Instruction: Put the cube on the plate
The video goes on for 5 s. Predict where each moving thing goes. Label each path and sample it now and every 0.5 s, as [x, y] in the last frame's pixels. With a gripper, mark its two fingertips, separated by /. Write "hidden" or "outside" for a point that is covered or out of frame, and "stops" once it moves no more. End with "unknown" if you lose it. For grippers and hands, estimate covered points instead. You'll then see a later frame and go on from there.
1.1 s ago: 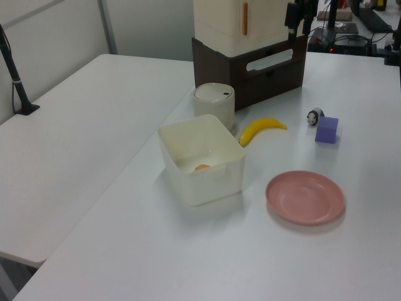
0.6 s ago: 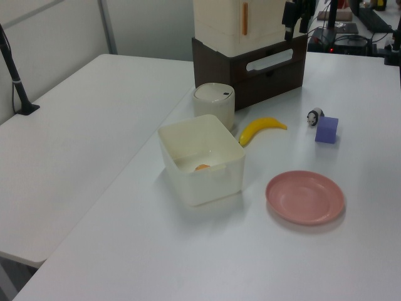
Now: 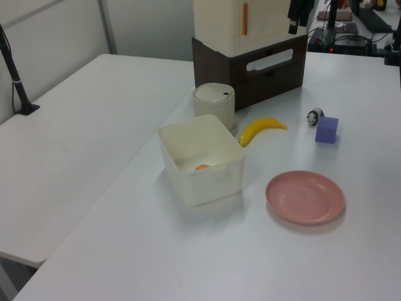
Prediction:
gripper: [303, 27]/[293, 34] [304, 25]/[296, 32] [303, 26]/[294, 32] [306, 29]/[298, 35] [307, 29]/[298, 36] [320, 34]/[313, 41] [335, 61]/[330, 71] [337, 82]/[334, 97] [334, 101]/[334, 118] [332, 111]/[332, 129] [333, 120]/[333, 135]

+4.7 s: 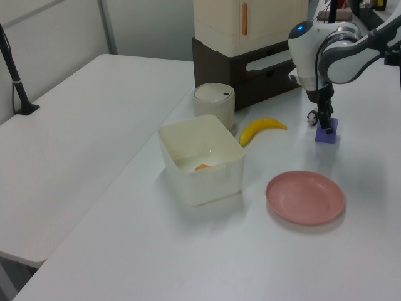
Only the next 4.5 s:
purple cube: [326, 130] [326, 130] [323, 135] [313, 144] [311, 159] [303, 177] [298, 184] stops
gripper: [331, 114]/[331, 132] [334, 122]/[334, 135] [330, 126]/[331, 138] [319, 135]/[319, 148] [319, 152]/[318, 166] [320, 151]/[316, 176] [318, 136]/[312, 161] [311, 67]/[300, 83] [325, 18]/[309, 29] [325, 17]/[309, 26]

